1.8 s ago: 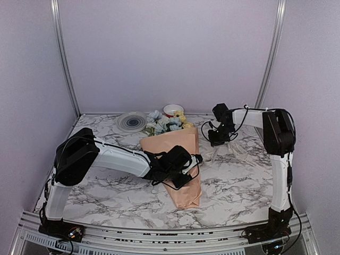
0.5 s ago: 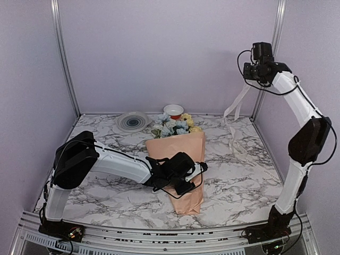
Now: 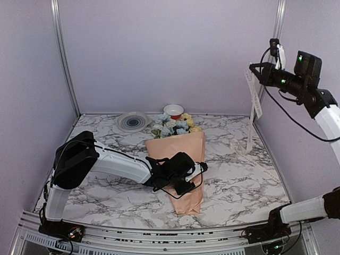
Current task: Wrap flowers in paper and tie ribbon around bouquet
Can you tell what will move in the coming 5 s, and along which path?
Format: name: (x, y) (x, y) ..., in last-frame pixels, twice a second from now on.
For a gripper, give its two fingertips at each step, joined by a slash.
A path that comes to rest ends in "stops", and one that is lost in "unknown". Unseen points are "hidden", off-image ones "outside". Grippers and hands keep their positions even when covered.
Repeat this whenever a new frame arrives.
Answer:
flower bouquet in peach paper: (180, 158) (180, 158) (180, 158) (180, 158) (179, 158) (178, 159) (176, 158) (172, 155) (172, 151) (172, 147) (172, 146)
cream printed ribbon: (250, 130) (241, 152) (231, 174) (231, 174) (231, 174) (231, 174) (231, 174) (231, 174) (231, 175) (230, 176) (228, 177)
robot's left gripper: (186, 178)/(192, 188) (186, 178)/(192, 189) (186, 178)/(192, 189) (186, 178)/(192, 189) (186, 178)/(192, 189) (186, 178)/(192, 189) (184, 177)/(189, 191) (200, 183)/(207, 196) (201, 197)/(201, 198) (165, 221)/(165, 221) (199, 200)/(203, 217)
robot's right gripper: (249, 67)/(249, 67) (205, 172)/(206, 172) (210, 156)/(226, 160) (193, 161)/(207, 166) (187, 160)/(197, 166) (187, 168)/(192, 171) (187, 169)/(187, 169) (185, 163)/(185, 164) (186, 162)/(186, 162) (186, 156)/(187, 156) (187, 156)/(187, 156)

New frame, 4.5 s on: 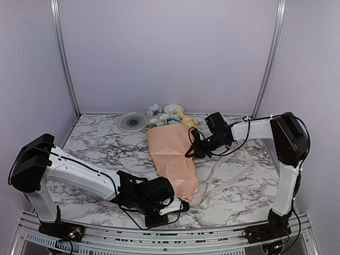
flower bouquet in peach paper: (172, 147) (172, 146) (172, 145) (172, 145) (175, 150) (179, 156) (179, 160) (180, 168) stops
cream printed ribbon: (231, 176) (228, 177) (226, 178) (223, 179) (206, 172) (187, 164) (186, 164) (199, 168) (205, 170) stops
robot's left gripper: (166, 221)/(166, 221) (198, 200)/(202, 217) (202, 210)/(202, 210) (161, 221)/(161, 221) (123, 180)/(123, 180) (108, 131)/(108, 131) (145, 120)/(145, 120) (184, 155)/(184, 155) (190, 172)/(190, 172) stops
robot's right gripper: (186, 156)/(187, 156) (187, 156)/(187, 156) (187, 156)/(187, 156) (185, 149)/(186, 149) (188, 148)/(188, 149) (192, 167)/(193, 167) (190, 172)/(191, 173) (193, 179)/(193, 179) (199, 169)/(206, 171) (244, 149)/(258, 155) (242, 163)/(257, 167)

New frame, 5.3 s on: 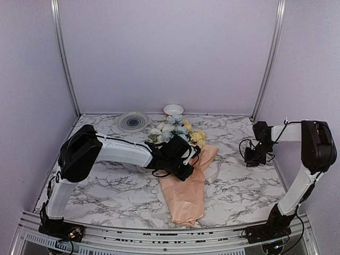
flower bouquet in peach paper: (181, 167) (179, 167) (178, 166) (176, 166) (176, 165) (176, 164) (176, 164) (176, 164) (176, 163) stops
cream printed ribbon: (207, 170) (195, 178) (183, 185) (171, 193) (166, 195) (161, 196) (160, 195) (155, 187) (155, 186) (157, 188) (160, 191)
robot's left gripper: (190, 173)/(190, 173) (189, 173)/(189, 173) (187, 173)/(187, 173) (184, 172)/(184, 172) (183, 171)/(183, 171) (183, 172)/(183, 172) (184, 172)/(184, 172) (183, 171)/(183, 171) (176, 162)/(176, 162) (176, 155)/(176, 155) (182, 192)/(183, 193)
robot's right gripper: (246, 166)/(247, 166) (259, 111)/(260, 111) (223, 110)/(223, 110) (147, 187)/(148, 186) (141, 182)/(150, 167) (165, 203)/(169, 191) (177, 208)/(177, 207) (169, 185)/(170, 184) (171, 186)/(171, 185) (174, 183)/(174, 182) (172, 181)/(173, 180)

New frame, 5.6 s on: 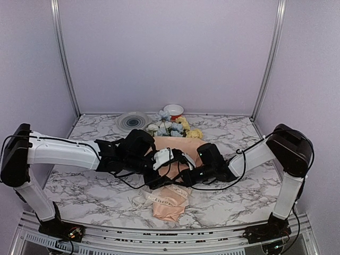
cream printed ribbon: (161, 192) (161, 192) (164, 187) (168, 181) (169, 179) (168, 180) (167, 181) stops
robot's left gripper: (167, 166)/(172, 183) (164, 180)/(166, 186) (163, 170)/(163, 170) (164, 164)/(164, 164) (165, 160)/(165, 160) (165, 160)/(165, 160) (165, 161)/(165, 161) (166, 161)/(166, 161) (163, 158)/(163, 158) (165, 158)/(165, 158) (162, 155)/(169, 163)
robot's right gripper: (173, 181)/(173, 181) (173, 180)/(173, 180) (173, 175)/(173, 175) (177, 140)/(179, 140) (176, 168)/(177, 168) (175, 171)/(175, 171) (168, 171)/(171, 170) (168, 174)/(171, 172) (171, 170)/(172, 169) (166, 171)/(169, 169) (169, 169)/(169, 169)

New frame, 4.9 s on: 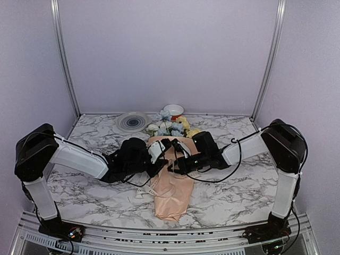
flower bouquet in peach paper: (174, 161) (174, 161) (174, 161) (174, 161) (177, 159) (181, 155) (184, 153) (186, 152) (188, 151) (187, 151) (182, 153)
cream printed ribbon: (165, 181) (165, 180) (165, 180) (165, 180) (166, 177) (167, 171) (171, 169) (175, 167) (177, 167) (175, 167) (170, 166)
robot's left gripper: (164, 155)/(168, 161) (156, 153)/(162, 160) (152, 179)/(158, 185) (153, 188)/(153, 188) (147, 177)/(147, 177) (130, 173)/(130, 173) (120, 169)/(120, 169) (118, 169)/(118, 169) (121, 169)/(121, 169) (120, 167)/(120, 167) (111, 162)/(111, 162)
robot's right gripper: (169, 169)/(169, 169) (170, 169)/(170, 169) (170, 169)/(170, 169) (171, 170)/(171, 170) (177, 164)/(177, 164) (206, 155)/(206, 155) (226, 157)/(226, 157) (226, 161)/(228, 161) (229, 161)/(233, 162) (227, 155)/(227, 155) (217, 173)/(217, 173)

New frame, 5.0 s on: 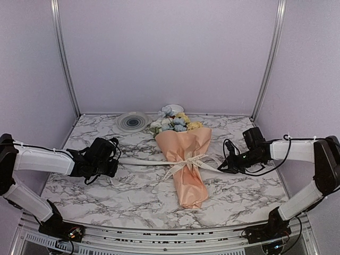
robot's left gripper: (112, 163)/(112, 163) (109, 157)/(109, 157) (118, 171)/(118, 171) (111, 170)/(120, 173) (149, 148)/(157, 157) (195, 153)/(202, 164) (201, 158)/(201, 158) (196, 138)/(196, 138) (195, 136)/(195, 136) (182, 140)/(189, 147) (115, 165)/(134, 172)
robot's right gripper: (217, 170)/(217, 170) (211, 162)/(211, 162) (205, 156)/(205, 156) (204, 154)/(204, 154) (200, 150)/(200, 150) (198, 146)/(198, 146) (198, 146)/(199, 147) (201, 146)/(202, 146) (190, 149)/(194, 147) (196, 137)/(196, 137) (204, 123)/(204, 123)

